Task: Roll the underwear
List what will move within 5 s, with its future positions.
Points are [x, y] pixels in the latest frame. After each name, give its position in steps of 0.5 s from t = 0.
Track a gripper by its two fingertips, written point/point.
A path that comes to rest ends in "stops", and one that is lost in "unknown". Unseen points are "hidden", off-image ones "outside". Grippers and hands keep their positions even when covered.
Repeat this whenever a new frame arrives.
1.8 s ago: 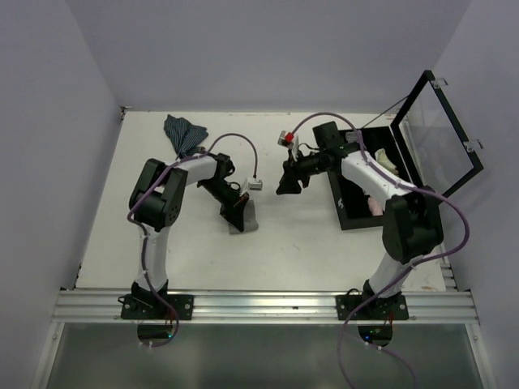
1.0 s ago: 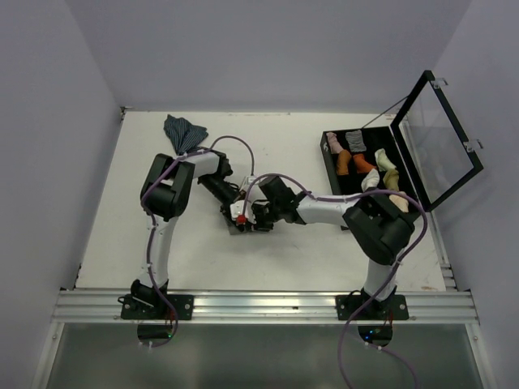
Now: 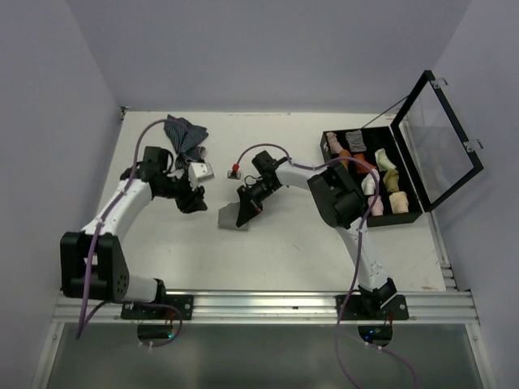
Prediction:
gray underwear: [234, 216] [234, 216] [238, 218] [242, 219] [242, 221] [241, 224] [236, 227] [232, 225] hidden hidden [238, 233]
robot's left gripper: [205, 199]/[208, 208] [227, 219]/[227, 233] [234, 227]/[234, 227] [241, 232]/[241, 232] [244, 228]/[244, 229] [243, 231]/[243, 232] [233, 223]/[235, 225] [204, 194]/[209, 206] [227, 220]/[228, 237] [235, 226]/[234, 230] [236, 234]/[235, 237]
robot's right gripper: [238, 225]/[238, 225] [239, 227]/[239, 227] [240, 226]/[240, 226] [265, 194]/[269, 190] [258, 225]/[259, 213] [248, 233]/[246, 222] [242, 231]/[242, 230] [237, 230]/[237, 229] [239, 230]/[239, 229] [240, 230]/[240, 230] [247, 224]/[248, 219]

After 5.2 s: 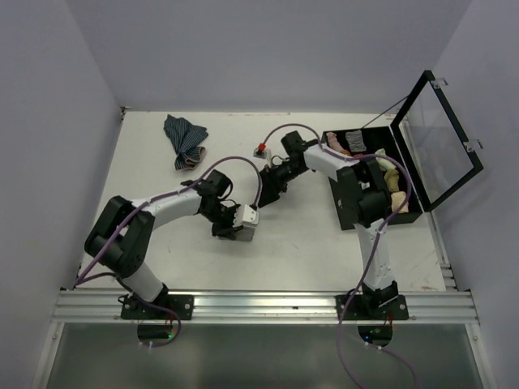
gray underwear: [238, 233] [238, 234] [238, 236] [237, 237] [237, 238] [282, 221] [327, 205] [361, 192] [356, 190] [351, 188] [349, 187]
robot's left gripper: [235, 236]/[235, 238] [237, 231]/[237, 231] [238, 235]/[239, 235] [239, 234]/[239, 234] [235, 232]/[236, 232] [217, 142]/[228, 165] [212, 128]/[231, 143] [208, 127]/[229, 141] [202, 126]/[224, 139] [198, 127]/[221, 141] [198, 130]/[221, 143]
robot's right gripper: [258, 206]/[261, 200] [263, 213]/[264, 201] [247, 247]/[243, 229] [242, 243]/[239, 230] [240, 238]/[240, 237] [266, 210]/[266, 209] [347, 174]/[349, 173] [371, 189]/[373, 189] [361, 184]/[363, 184] [348, 185]/[350, 184] [347, 188]/[349, 188]

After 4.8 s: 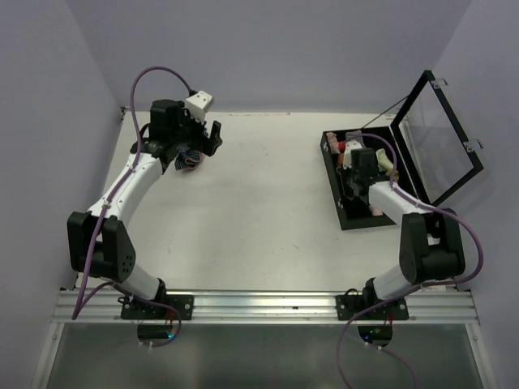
navy striped underwear: [186, 141] [186, 141] [186, 141] [186, 141] [186, 154] [219, 173] [221, 174] [227, 176] [229, 173] [224, 172] [221, 172]
robot's left gripper: [198, 127]/[221, 141] [198, 130]/[221, 144] [195, 133]/[219, 146] [187, 136]/[206, 146] [190, 169]/[194, 171] [244, 173]/[258, 185] [242, 172]/[244, 184] [250, 187]/[251, 194] [252, 176]/[255, 186] [255, 179]/[255, 179] [250, 176]/[250, 176]
robot's right gripper: [347, 188]/[349, 188] [345, 191]/[346, 192] [341, 187]/[354, 192] [338, 176]/[363, 181] [311, 170]/[335, 161] [288, 182]/[306, 175] [273, 198]/[286, 202] [267, 196]/[278, 202] [260, 191]/[270, 198] [257, 189]/[267, 197] [248, 183]/[253, 191]

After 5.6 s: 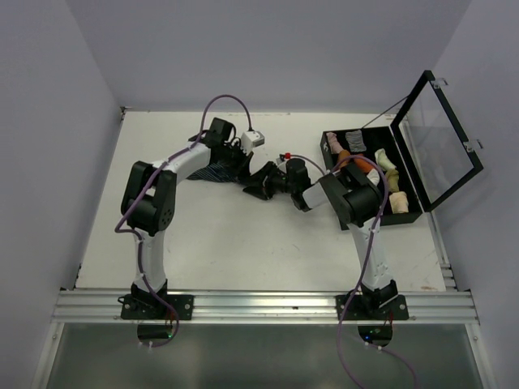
navy striped underwear: [220, 171] [223, 172] [230, 157] [236, 137] [228, 183] [229, 196] [233, 190] [232, 194] [232, 206] [235, 208] [238, 205]
robot's left gripper: [250, 176]/[250, 176] [246, 175]/[246, 175] [209, 133]/[209, 133] [185, 110]/[185, 110] [176, 153]/[176, 153] [183, 152]/[183, 152] [179, 137]/[190, 141] [201, 189]/[207, 192] [191, 167]/[199, 172] [213, 205]/[216, 210] [207, 206]/[211, 211]
robot's right gripper: [241, 182]/[244, 189] [248, 183]/[248, 183] [264, 156]/[264, 156] [292, 143]/[292, 143] [299, 172]/[299, 172] [277, 181]/[277, 181] [290, 175]/[295, 171] [275, 205]/[277, 203] [253, 244]/[255, 239] [271, 211]/[272, 208] [277, 239]/[278, 237]

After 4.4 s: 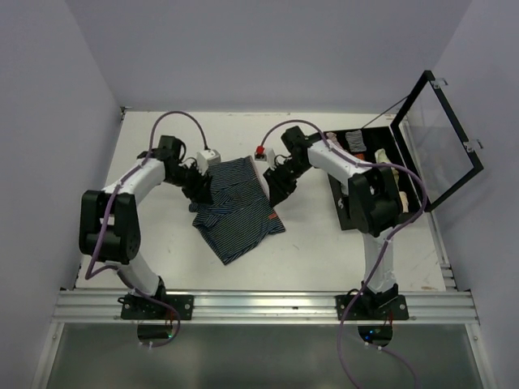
navy striped underwear: [235, 208] [237, 205] [239, 204] [239, 202] [237, 195] stops
robot's left gripper: [209, 196]/[213, 202] [208, 213]/[212, 217] [197, 192]/[203, 201] [201, 216]/[207, 221] [199, 203]/[208, 203] [199, 202]/[209, 197] stops
robot's right gripper: [270, 206]/[272, 203] [278, 237]/[279, 235] [268, 238]/[270, 235] [268, 223]/[270, 221] [268, 210]/[269, 208] [238, 193]/[242, 187] [219, 238]/[223, 232] [215, 237]/[220, 229] [212, 235]/[219, 225] [216, 233]/[216, 232] [216, 232]/[219, 229]

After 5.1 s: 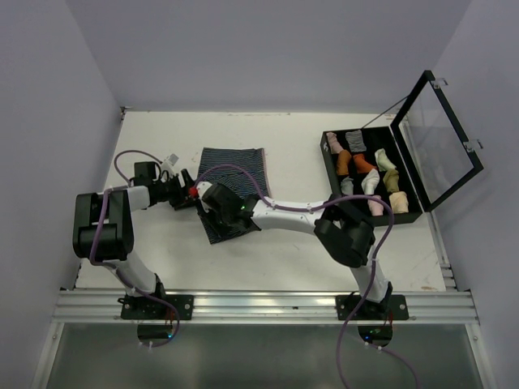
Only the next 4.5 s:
robot's left gripper: [197, 203]/[208, 196] [196, 203]/[207, 197] [196, 203]/[208, 197] [196, 203]/[208, 196] [196, 203]/[208, 196] [194, 204]/[207, 197] [194, 204]/[206, 197] [193, 204]/[206, 197] [192, 204]/[205, 197] [189, 192]/[197, 192]
robot's right gripper: [212, 232]/[217, 227] [208, 231]/[214, 226] [210, 232]/[217, 226] [209, 229]/[214, 226] [212, 228]/[212, 228] [215, 229]/[215, 229] [217, 231]/[218, 231] [215, 235]/[215, 235] [205, 246]/[218, 237] [245, 210]/[251, 205]

